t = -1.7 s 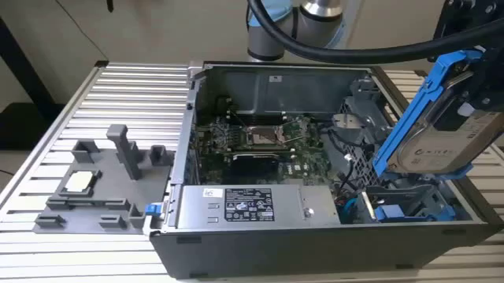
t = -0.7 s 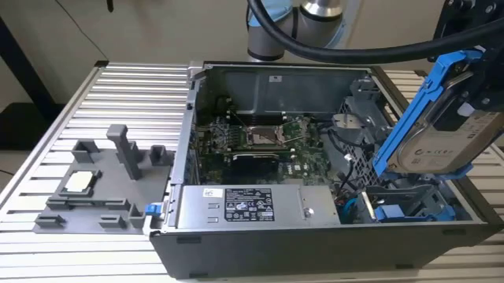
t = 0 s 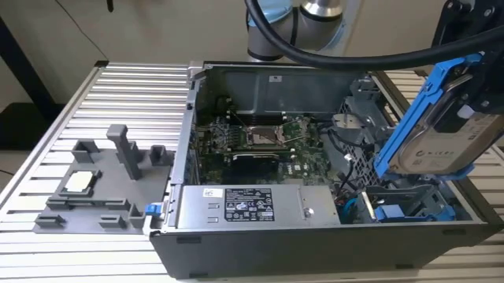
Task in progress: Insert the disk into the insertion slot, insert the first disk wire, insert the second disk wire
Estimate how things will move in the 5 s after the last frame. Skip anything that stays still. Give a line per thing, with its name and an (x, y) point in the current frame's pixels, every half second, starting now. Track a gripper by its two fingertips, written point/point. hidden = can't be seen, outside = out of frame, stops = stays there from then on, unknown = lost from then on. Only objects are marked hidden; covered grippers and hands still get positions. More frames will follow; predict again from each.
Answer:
hard disk in blue caddy: (448, 123) (447, 126) (444, 129) (440, 133) (438, 138) (437, 143) (436, 148) (434, 151) (433, 154) (432, 157) (431, 160)
gripper: (432, 113)/(444, 128) (431, 115)/(444, 129) (427, 117)/(439, 131) (424, 122)/(435, 136) (423, 126)/(434, 141) (422, 131)/(433, 145) (420, 135)/(431, 150) (420, 138)/(431, 153) (420, 142)/(430, 157) (419, 147)/(429, 161) (419, 151)/(429, 166)

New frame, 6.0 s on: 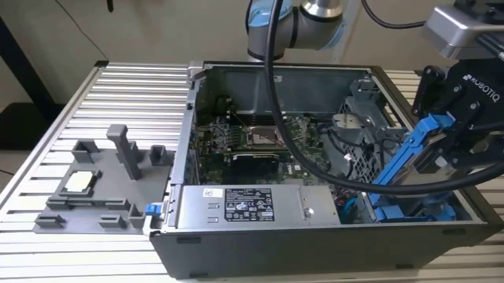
hard disk in blue caddy: (428, 166) (428, 167) (427, 168) (426, 169) (425, 168) (425, 165) (427, 157) (429, 155) (431, 155) (430, 157) (430, 160)
gripper: (416, 153)/(426, 168) (414, 152)/(424, 166) (413, 153)/(423, 167) (410, 157)/(420, 171) (407, 157)/(416, 171) (409, 152)/(419, 166) (414, 145)/(424, 159) (415, 142)/(425, 157) (419, 142)/(429, 157) (417, 145)/(427, 160) (418, 148)/(428, 163)

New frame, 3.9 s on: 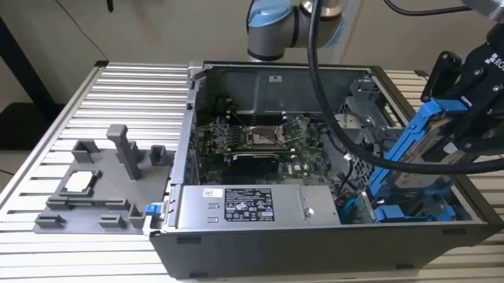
hard disk in blue caddy: (431, 154) (430, 157) (430, 159) stops
gripper: (419, 142)/(429, 157) (418, 145)/(428, 159) (418, 148)/(428, 162) (416, 151)/(425, 165) (415, 153)/(425, 168) (412, 154)/(422, 168) (410, 153)/(420, 167) (415, 151)/(424, 166) stops

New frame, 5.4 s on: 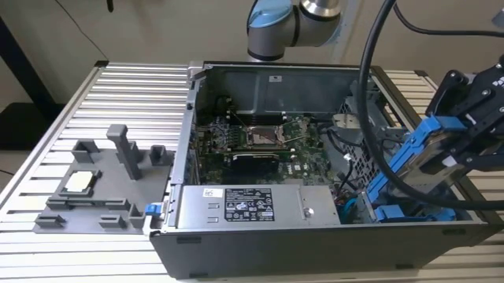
hard disk in blue caddy: (430, 164) (429, 167) (427, 170) (425, 172) (424, 175) (419, 182) (403, 206) (399, 211) stops
gripper: (417, 154)/(427, 168) (416, 156)/(426, 170) (413, 160)/(422, 175) (410, 164)/(418, 179) (407, 168)/(415, 182) (407, 168)/(415, 183) (406, 166)/(417, 185) (411, 159)/(423, 178) (418, 151)/(431, 171) (425, 151)/(438, 171) (432, 152)/(446, 171)

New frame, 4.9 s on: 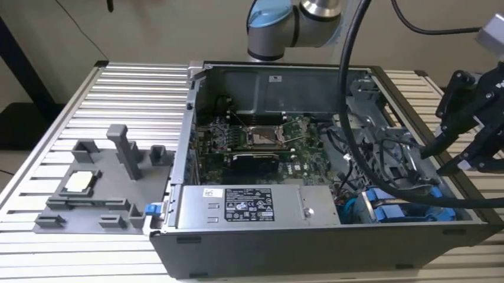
gripper: (431, 152)/(444, 171) (438, 151)/(451, 170) (438, 149)/(452, 169) (436, 148)/(450, 168) (435, 147)/(448, 166) (431, 143)/(444, 162) (428, 140)/(441, 158) (424, 139)/(436, 156) (422, 140)/(434, 156) stops

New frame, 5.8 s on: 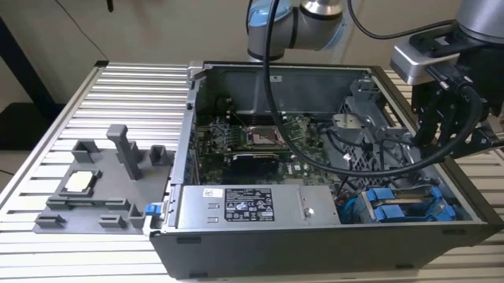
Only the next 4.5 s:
gripper: (421, 143)/(434, 159) (424, 148)/(430, 155) (425, 149)/(429, 154) (425, 149)/(429, 154) (425, 150)/(429, 155) (427, 156)/(431, 161) (428, 162)/(432, 168) (426, 164)/(430, 169) stops

